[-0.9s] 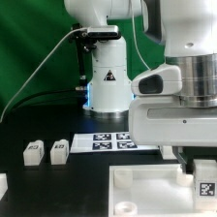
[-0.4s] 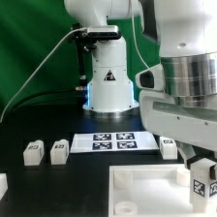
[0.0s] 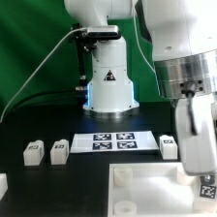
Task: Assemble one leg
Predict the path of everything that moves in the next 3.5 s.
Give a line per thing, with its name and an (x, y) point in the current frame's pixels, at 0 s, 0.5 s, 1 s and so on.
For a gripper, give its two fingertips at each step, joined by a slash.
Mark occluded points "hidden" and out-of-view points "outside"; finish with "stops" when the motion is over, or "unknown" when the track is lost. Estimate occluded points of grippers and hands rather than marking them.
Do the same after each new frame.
gripper: (208, 170)/(211, 180) (211, 168)/(209, 178) (199, 164)/outside (191, 166)/outside (184, 174)/outside (195, 173)/(215, 178) (199, 174)/(209, 182) (207, 173)/(206, 183)

